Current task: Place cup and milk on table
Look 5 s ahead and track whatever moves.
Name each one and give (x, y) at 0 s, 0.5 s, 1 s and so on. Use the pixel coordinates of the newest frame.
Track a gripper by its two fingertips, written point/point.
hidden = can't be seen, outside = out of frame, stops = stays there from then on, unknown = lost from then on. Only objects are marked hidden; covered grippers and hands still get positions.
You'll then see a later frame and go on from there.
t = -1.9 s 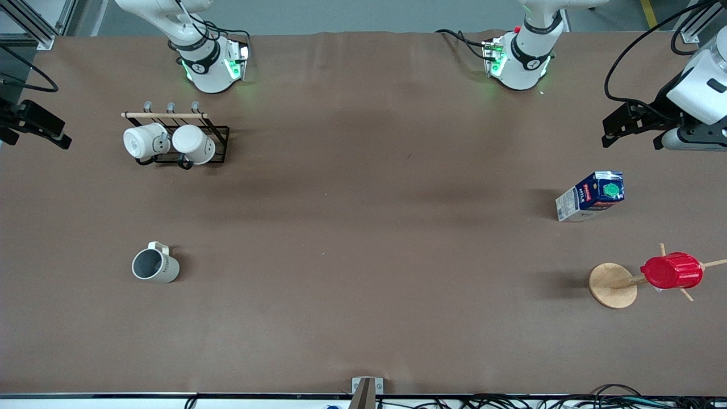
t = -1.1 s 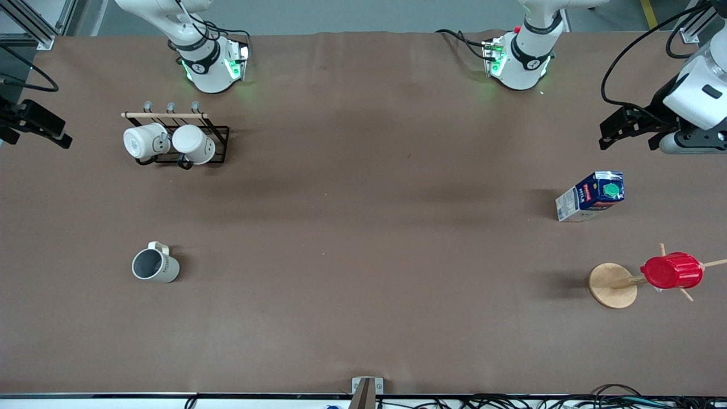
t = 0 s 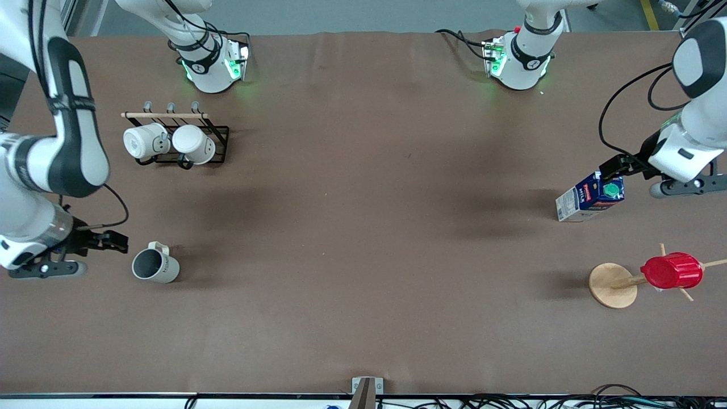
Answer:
grey mug: (154, 264) (154, 264) (154, 264) (159, 263) (215, 252) (304, 233) (323, 230) (340, 227) (358, 224) stops
blue and white milk carton: (590, 197) (590, 197) (590, 197) (590, 197) (590, 197) (590, 197) (589, 200) (589, 203) (588, 207) (523, 215) (454, 217)
robot's left gripper: (606, 178)/(646, 173) (604, 183)/(641, 177) (599, 184)/(634, 177) (596, 185)/(629, 178) (593, 185)/(625, 178) (590, 182)/(620, 176) (592, 182)/(619, 176) (594, 182)/(616, 178) (592, 190)/(616, 186) (533, 198)/(559, 197) (451, 199)/(475, 197)
robot's right gripper: (85, 252)/(123, 249) (115, 267)/(148, 263) (127, 268)/(149, 265) (142, 267)/(143, 267) (190, 256)/(192, 256) (288, 235)/(290, 235) (330, 227)/(332, 227) (345, 223)/(346, 223) (335, 225)/(354, 227) (228, 238)/(265, 249) (89, 203)/(133, 214)

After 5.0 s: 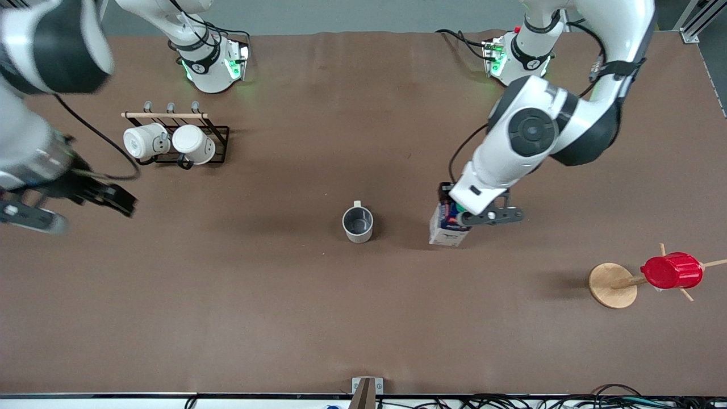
blue and white milk carton: (451, 217) (409, 213) (397, 215) stops
robot's left gripper: (449, 199)/(473, 197) (404, 193)/(427, 191) (389, 197)/(412, 194) (390, 198)/(414, 195) (392, 201)/(428, 196) (444, 192)/(483, 187) (504, 169)/(546, 167) (535, 169)/(579, 170) (571, 155)/(618, 155) (570, 142)/(618, 142) (577, 149)/(623, 149)
robot's right gripper: (85, 201)/(129, 212) (15, 147)/(63, 152) (22, 148)/(71, 152) stops

